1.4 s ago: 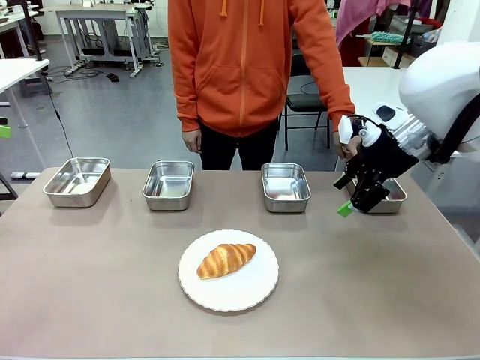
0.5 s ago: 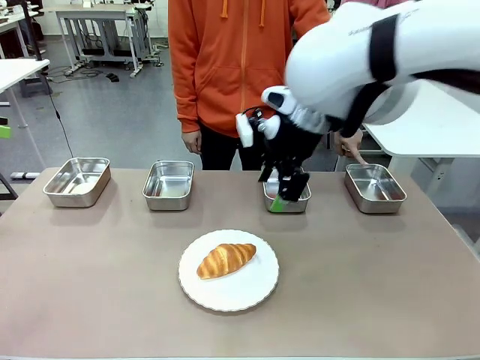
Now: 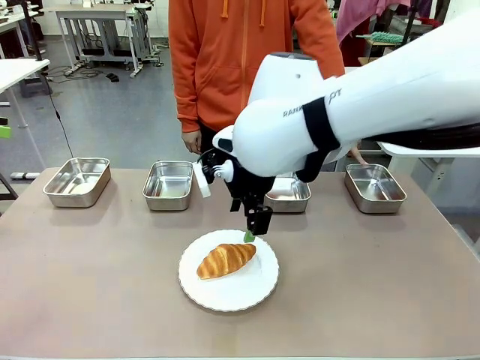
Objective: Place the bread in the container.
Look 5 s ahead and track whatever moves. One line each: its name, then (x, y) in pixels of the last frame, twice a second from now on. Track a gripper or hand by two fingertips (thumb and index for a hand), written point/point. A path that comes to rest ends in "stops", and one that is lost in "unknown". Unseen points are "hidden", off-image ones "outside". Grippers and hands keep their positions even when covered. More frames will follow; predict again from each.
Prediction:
croissant: (226, 260) (226, 260) (226, 260) (226, 260) (226, 260) (226, 260) (226, 260) (226, 255) (226, 250) (235, 233) (293, 192)
robot's right gripper: (236, 213)/(248, 240) (232, 216)/(244, 245) (231, 229)/(242, 258) (219, 236)/(231, 265) (217, 241)/(228, 269) (217, 248)/(229, 275) (219, 253)/(230, 278) (221, 257)/(229, 273) (221, 256)/(229, 273) (226, 230)/(229, 247) (299, 182)/(289, 194)

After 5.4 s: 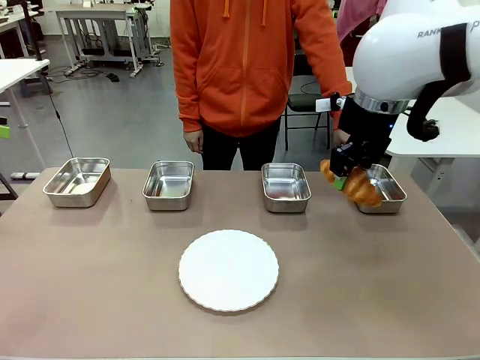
croissant: (352, 184) (347, 179) (359, 168) (378, 158) (374, 170) (374, 177) (375, 181) (376, 185) (371, 187) stops
hand on the right: (340, 154)/(367, 165) (340, 154)/(367, 165) (340, 154)/(366, 165) (340, 154)/(366, 165) (340, 154)/(364, 164) (340, 154)/(363, 163) (339, 154)/(362, 163) (339, 154)/(361, 162) (339, 154)/(360, 162) (339, 155)/(360, 162) (312, 155)/(325, 157)
robot's right gripper: (355, 182)/(337, 188) (343, 183)/(327, 190) (374, 155)/(355, 158) (384, 159)/(366, 159) (381, 169)/(363, 168) (378, 180)/(361, 179) (386, 178)/(359, 176) (391, 178)/(362, 177) stops

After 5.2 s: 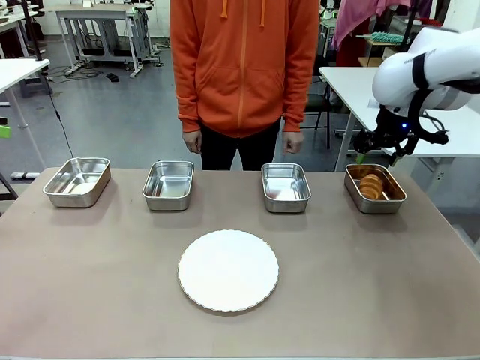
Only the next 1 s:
hand on the right: (285, 155)/(292, 153) (287, 151)/(284, 157) (277, 146)/(283, 150)
robot's right gripper: (390, 166)/(359, 163) (388, 171)/(351, 164) (386, 189)/(346, 186)

